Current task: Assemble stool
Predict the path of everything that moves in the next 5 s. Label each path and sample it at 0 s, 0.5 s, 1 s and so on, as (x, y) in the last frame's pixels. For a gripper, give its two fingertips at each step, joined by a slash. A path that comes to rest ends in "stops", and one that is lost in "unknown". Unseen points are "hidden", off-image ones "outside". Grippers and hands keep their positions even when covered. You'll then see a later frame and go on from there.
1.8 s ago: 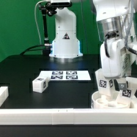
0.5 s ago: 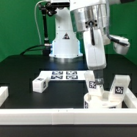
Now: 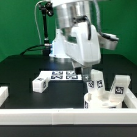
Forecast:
gripper: (82, 75)/(89, 81) (74, 71)/(83, 76) (60, 72)/(77, 76) (54, 74)/(79, 76) (13, 76)/(35, 78) (15, 77)/(38, 79) (20, 81)/(38, 84) (22, 83)/(40, 85) (27, 82)/(44, 85) (26, 82)/(42, 84) (29, 80)/(44, 82)

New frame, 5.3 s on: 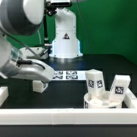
white stool leg: (41, 84) (41, 84) (41, 84) (40, 84) (43, 78) (49, 70) (50, 72) (53, 72) (55, 76) (60, 80) (72, 79)
gripper: (29, 80)/(44, 82) (29, 85)/(44, 87) (31, 87)/(46, 89) (34, 87)/(42, 89) (35, 84)/(43, 85) (42, 71)/(51, 71) (40, 74)/(50, 75) (45, 71)/(56, 71) (46, 75)/(57, 75) (49, 75)/(61, 75) (65, 75)/(78, 76)

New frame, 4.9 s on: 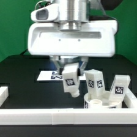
white stool leg: (71, 79) (76, 78) (84, 78) (92, 78) (95, 78) (96, 80) (96, 82) (98, 83) (99, 83) (99, 82) (99, 84)
gripper: (64, 75)/(77, 76) (66, 75)/(80, 76) (77, 72)/(91, 72) (86, 72)/(100, 72) (88, 71)/(102, 72) (90, 72)/(104, 73) (90, 75)/(103, 76) (92, 77)/(106, 77) (92, 77)/(106, 77) (93, 75)/(107, 76) (93, 77)/(106, 77)

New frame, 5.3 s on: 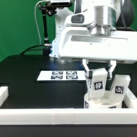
white stool leg: (98, 85) (98, 87) (100, 88) (101, 89) (102, 89) stops
gripper: (92, 78)/(105, 79) (93, 81)/(106, 82) (90, 81)/(109, 82) (89, 77)/(115, 79) (86, 68)/(113, 69) (88, 70)/(114, 71) (89, 69)/(115, 68) (92, 71)/(114, 69) (91, 72)/(108, 68) (98, 78)/(104, 71) (96, 82)/(101, 75)

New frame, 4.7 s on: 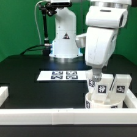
round white stool seat: (104, 102) (104, 102) (104, 102) (104, 102) (103, 102) (103, 103) (104, 103) (105, 102) (109, 102) stops
white stool leg: (96, 84) (96, 84) (95, 84) (95, 84) (95, 84) (94, 84) (94, 84) (95, 84) (96, 85) (96, 86) (96, 87)
white stool leg: (120, 89) (120, 89) (120, 89) (120, 89) (120, 89) (120, 89) (120, 89) (121, 88) (124, 87) (120, 85) (117, 83)
white stool leg: (102, 89) (102, 89) (101, 89) (100, 90) (100, 91) (99, 91) (99, 91) (99, 90) (105, 90) (113, 90) (114, 90)
gripper: (97, 80)/(102, 73) (95, 82)/(99, 76) (95, 81)/(98, 77) (92, 80)/(101, 78) (92, 79)/(104, 79) (93, 78)/(106, 80) (95, 78)/(107, 81) (98, 78)/(108, 81) (108, 78)/(113, 82) (120, 78)/(118, 82) (124, 79)/(121, 83)

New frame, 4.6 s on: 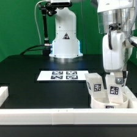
white stool leg: (118, 84) (117, 83) (115, 83) (115, 83) (115, 83) (115, 83) (115, 83) (115, 83) (115, 83) (116, 83) (117, 84)
gripper: (122, 79)/(120, 83) (124, 79)/(122, 83) (129, 68)/(128, 75) (124, 69)/(133, 75) (119, 67)/outside (115, 69)/outside (110, 73)/(136, 71) (112, 76)/(133, 72) (111, 82)/(125, 76) (111, 85)/(120, 80) (111, 84)/(117, 81)

